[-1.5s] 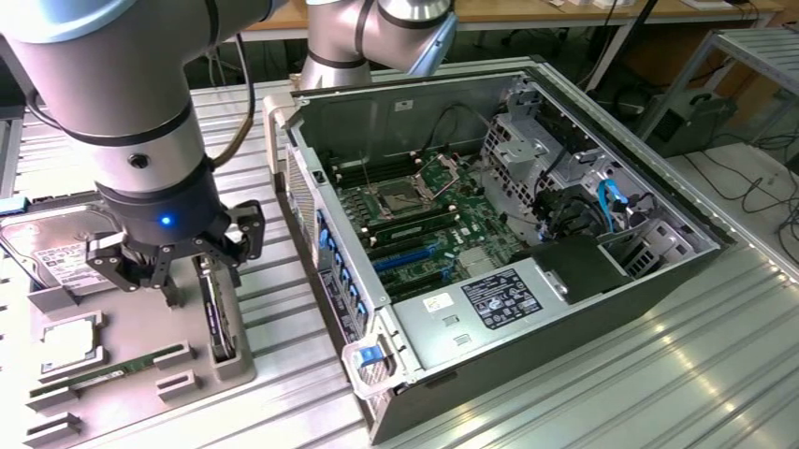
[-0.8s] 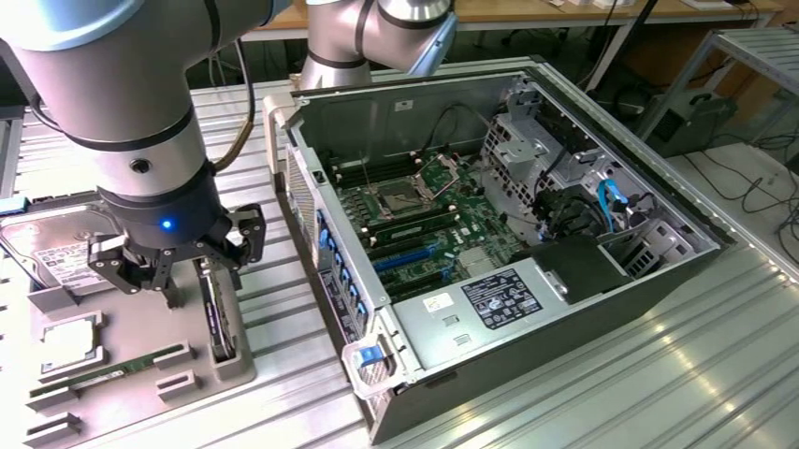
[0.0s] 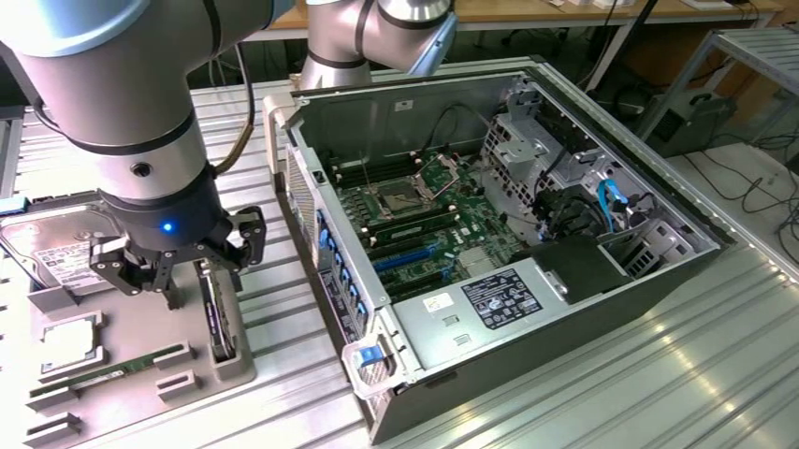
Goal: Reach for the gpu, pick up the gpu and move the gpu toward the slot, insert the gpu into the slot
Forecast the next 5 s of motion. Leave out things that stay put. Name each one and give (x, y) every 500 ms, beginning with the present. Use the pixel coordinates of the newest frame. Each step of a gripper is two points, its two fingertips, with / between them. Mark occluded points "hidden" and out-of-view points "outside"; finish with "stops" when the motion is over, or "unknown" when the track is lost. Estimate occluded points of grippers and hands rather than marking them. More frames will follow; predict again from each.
gripper: (235, 287)/(179, 302) (236, 288)/(180, 303) (236, 290)/(181, 305) (237, 294)/(183, 309) (238, 295)/(183, 310) (238, 297)/(184, 312) (239, 299)/(185, 314) stops

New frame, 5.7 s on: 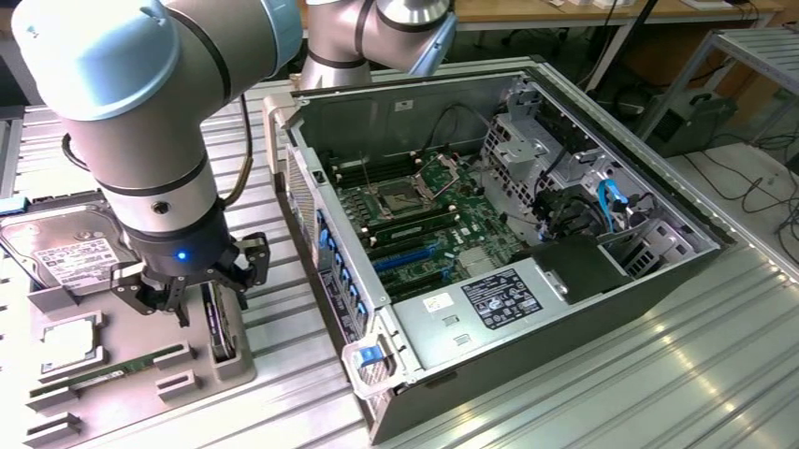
gripper: (241, 305)/(189, 320) (241, 305)/(189, 320) (239, 306)/(191, 319) (237, 305)/(193, 317) (237, 304)/(193, 317) (235, 305)/(195, 316) (231, 307)/(200, 316) stops

